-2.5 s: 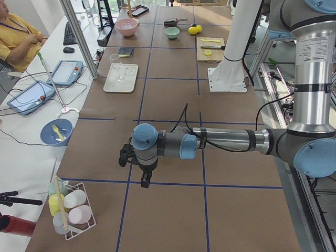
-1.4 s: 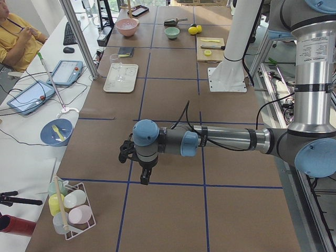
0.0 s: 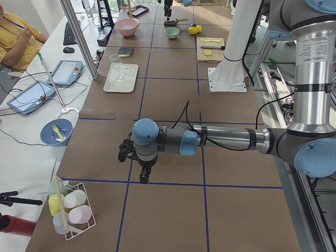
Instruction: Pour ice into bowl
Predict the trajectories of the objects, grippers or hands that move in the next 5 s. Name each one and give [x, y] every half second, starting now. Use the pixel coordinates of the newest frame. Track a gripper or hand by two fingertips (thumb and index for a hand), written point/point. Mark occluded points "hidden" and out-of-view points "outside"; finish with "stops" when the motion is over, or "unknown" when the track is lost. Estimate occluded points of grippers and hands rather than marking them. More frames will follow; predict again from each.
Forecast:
green bowl: [172, 33] [172, 33] [171, 33] [170, 34] [169, 37] [169, 56] [168, 74] [168, 87] [167, 91] stops
robot's left gripper: [146, 180]/[151, 161] [146, 180]/[151, 161] [146, 180]/[151, 161] [147, 180]/[152, 162] [147, 180]/[152, 162] [147, 179]/[152, 160] [146, 177]/[152, 159] [147, 178]/[152, 159] [147, 179]/[152, 160] [145, 177]/[151, 159] [138, 176]/[145, 159]
robot's right gripper: [168, 25]/[166, 21] [169, 31]/[167, 27] [170, 32]/[169, 30] [169, 31]/[169, 30] [167, 34]/[167, 34] [166, 46]/[166, 46] [170, 66]/[170, 66] [167, 85]/[167, 85] [167, 90]/[167, 87] [158, 77]/[159, 70] [150, 45]/[149, 40]

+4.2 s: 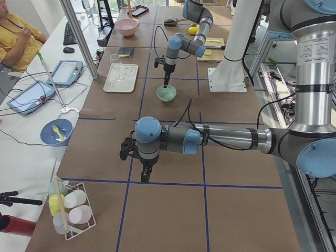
robot's left gripper: [147, 178]/[152, 160] [141, 176]/[147, 158] [136, 174]/[144, 157] [126, 166]/[136, 150] [112, 149]/[127, 137] [130, 144]/[140, 131] [150, 146]/[156, 132] [160, 147]/[164, 133] [161, 152]/[164, 138] [158, 153]/[161, 140] [155, 153]/[157, 140]
robot's right gripper: [165, 88]/[166, 82] [153, 64]/[153, 58] [149, 30]/[147, 26] [152, 9]/[149, 5] [158, 3]/outside [160, 4]/outside stops

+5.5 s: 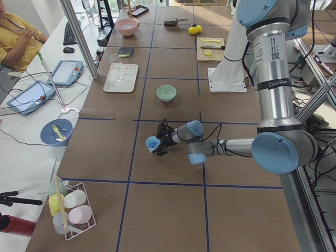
light blue cup: [153, 144] [152, 144] [152, 144] [151, 141] [149, 130] [147, 116] [147, 107] [146, 99] [147, 92] [151, 90] [154, 88]
hand on the left: [26, 28]/[30, 28] [25, 28]/[30, 28] [25, 28]/[30, 28] [25, 28]/[30, 28] [25, 28]/[30, 28] [25, 28]/[30, 28] [28, 29]/[33, 30] [30, 31]/[36, 31] [33, 31]/[38, 33] stops
robot's left gripper: [153, 152]/[156, 139] [152, 154]/[155, 141] [151, 153]/[154, 141] [150, 151]/[153, 141] [148, 137]/[152, 130] [142, 122]/[149, 117] [136, 114]/[143, 110] [135, 102]/[141, 100] [143, 93]/[148, 94] [147, 88]/[152, 92] [149, 85]/[152, 92]

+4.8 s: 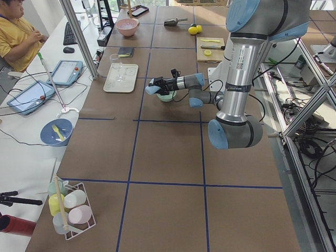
light blue cup: [153, 88] [154, 88] [154, 87] [156, 86] [157, 86] [158, 85] [158, 82] [159, 79] [160, 74] [161, 76] [162, 95]
hand on the left: [35, 31]/[40, 34] [32, 31]/[38, 34] [30, 30]/[35, 34] [21, 32]/[27, 36] [10, 19]/[13, 18] [2, 6]/[3, 2] outside outside outside [6, 10]/[6, 3] [5, 10]/[6, 5]
hand on the right: [39, 36]/[40, 40] [32, 31]/[32, 35] [25, 26]/[24, 29] [16, 23]/[15, 27] [10, 15]/[7, 15] [6, 9]/[2, 7] [6, 14]/[2, 11] [6, 17]/[2, 14] [10, 17]/[7, 13] [13, 16]/[11, 13] [17, 17]/[15, 14]
robot's left gripper: [148, 86]/[152, 92] [149, 83]/[152, 92] [150, 82]/[152, 92] [153, 82]/[154, 92] [154, 82]/[155, 92] [154, 81]/[155, 91] [154, 77]/[156, 86] [155, 79]/[158, 83] [156, 76]/[160, 72] [156, 80]/[160, 74] [157, 105]/[160, 97]

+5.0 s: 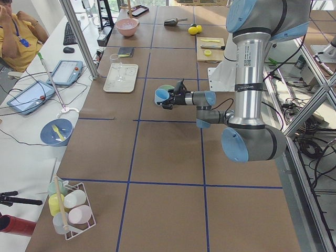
light blue cup: [162, 97] [159, 119] [157, 140] [158, 142] [158, 144] [159, 144] [159, 144] [159, 144] hidden hidden hidden
hand on the left: [5, 11]/[6, 5] [14, 16]/[16, 11] [22, 20]/[24, 17] [20, 19]/[22, 16] [19, 18]/[20, 14] stops
hand on the right: [17, 17]/[15, 14] [14, 17]/[11, 14] [12, 16]/[7, 15] [13, 17]/[9, 14] [15, 17]/[11, 14] stops
robot's left gripper: [157, 108]/[160, 100] [154, 135]/[156, 126] [155, 148]/[157, 138] [156, 149]/[157, 140] [156, 151]/[159, 138] [156, 149]/[158, 137] [152, 146]/[154, 133] [139, 142]/[145, 130] [122, 155]/[133, 145] [127, 180]/[137, 165] [146, 187]/[150, 167]
robot's right gripper: outside outside outside outside outside outside outside outside outside outside [160, 8]/[157, 5]

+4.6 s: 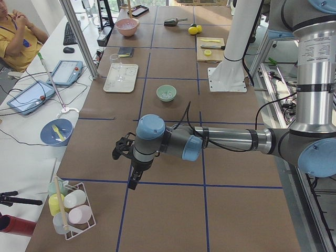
green bowl: [166, 93] [166, 93] [166, 93] [166, 93] [166, 93] [166, 93] [166, 94] [166, 94] [158, 75] [154, 57] [156, 41]
robot's left gripper: [132, 186]/[141, 169] [148, 186]/[151, 166] [146, 179]/[150, 159] [144, 177]/[148, 157] [142, 175]/[146, 156] [139, 174]/[144, 155] [139, 174]/[144, 155] [139, 175]/[144, 156] [139, 176]/[144, 156] [139, 176]/[145, 157] [143, 175]/[149, 157]
robot's right gripper: outside [158, 11]/[156, 8] [160, 32]/[158, 28] [162, 56]/[161, 51] [157, 80]/[158, 73] [163, 88]/[163, 82] [165, 90]/[165, 85] [166, 88]/[166, 88] [159, 77]/[160, 77] [151, 47]/[151, 46] [148, 24]/[147, 24]

